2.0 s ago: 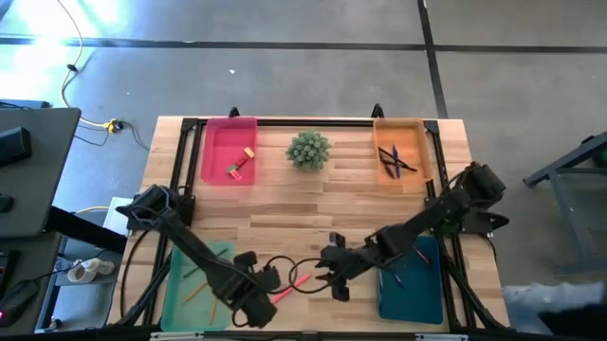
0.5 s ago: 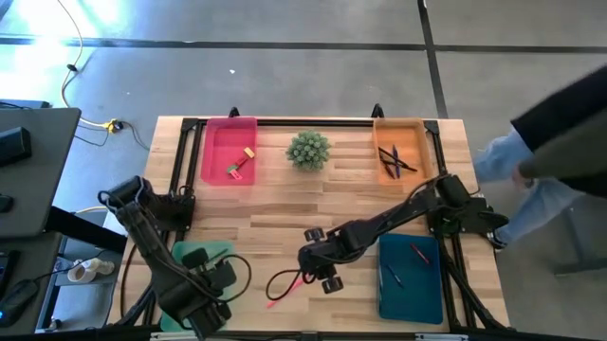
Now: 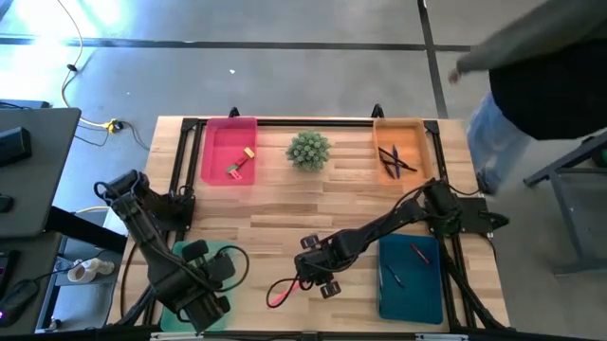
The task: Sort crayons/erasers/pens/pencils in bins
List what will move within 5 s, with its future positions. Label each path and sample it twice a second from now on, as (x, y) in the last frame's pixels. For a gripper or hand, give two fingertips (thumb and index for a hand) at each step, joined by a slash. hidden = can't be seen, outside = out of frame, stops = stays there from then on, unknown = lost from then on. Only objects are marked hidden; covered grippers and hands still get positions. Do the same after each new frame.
pink pen: (288, 292) (288, 292) (287, 288) (285, 284) (285, 283) stops
passer-by's right hand: (451, 74)/(451, 82) (482, 117)/(484, 127) (501, 125)/(507, 135) (489, 107)/(493, 117) (487, 108)/(491, 119) (481, 109)/(486, 121) (478, 91)/(483, 100) (492, 64)/(497, 72) outside (503, 37)/(501, 47) outside
passer-by's left hand: outside outside outside (497, 8)/(493, 20) (484, 22)/(477, 35) (466, 65)/(464, 74) (466, 97)/(464, 105) outside (395, 28)/(389, 35) outside outside
robot's left gripper: (217, 277)/(217, 277) (220, 276)/(220, 276) (212, 275)/(212, 275) (209, 273)/(209, 273) (208, 271)/(209, 276) (232, 285)/(233, 296) (244, 295)/(244, 305) (254, 294)/(255, 301) (260, 288)/(260, 294) (264, 280)/(264, 286) (265, 281)/(265, 287)

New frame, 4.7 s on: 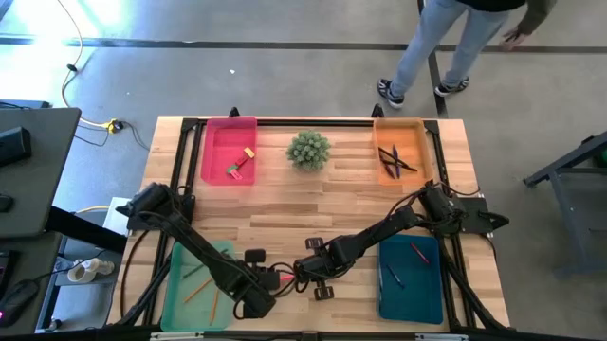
pink pen: (283, 278) (283, 280) (283, 281) (281, 280) (275, 270) (251, 262) (208, 258) (198, 265) (206, 275) stops
robot's left gripper: (265, 281)/(265, 287) (265, 281)/(265, 286) (264, 285)/(265, 285) (262, 286)/(262, 286) (259, 282)/(259, 283) (233, 273)/(234, 273) (176, 278)/(176, 279) (167, 280)/(168, 284) (187, 267)/(189, 274) (203, 200)/(203, 200) (201, 164)/(201, 164)
robot's right gripper: (314, 276)/(314, 276) (313, 276)/(313, 276) (313, 276)/(313, 276) (316, 271)/(316, 267) (331, 259)/(331, 254) (327, 245)/(327, 240) (319, 230)/(320, 224) (314, 214)/(317, 210) (311, 207)/(313, 202) (313, 168)/(315, 162) (357, 132)/(360, 126)

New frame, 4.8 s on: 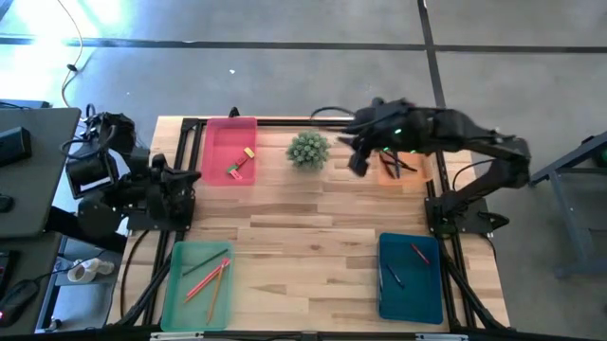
robot's left gripper: (202, 174)/(202, 174) (207, 170)/(207, 170) (188, 176)/(188, 176) (242, 154)/(242, 154) (240, 176)/(240, 176) (226, 182)/(226, 182) (228, 186)/(228, 186) (232, 181)/(232, 181) stops
robot's right gripper: (336, 140)/(339, 135) (379, 139)/(381, 134) (391, 158)/(393, 154) (403, 163)/(404, 158) (398, 170)/(399, 166) (396, 169)/(397, 166) (384, 174)/(386, 171) (379, 179)/(380, 176) stops

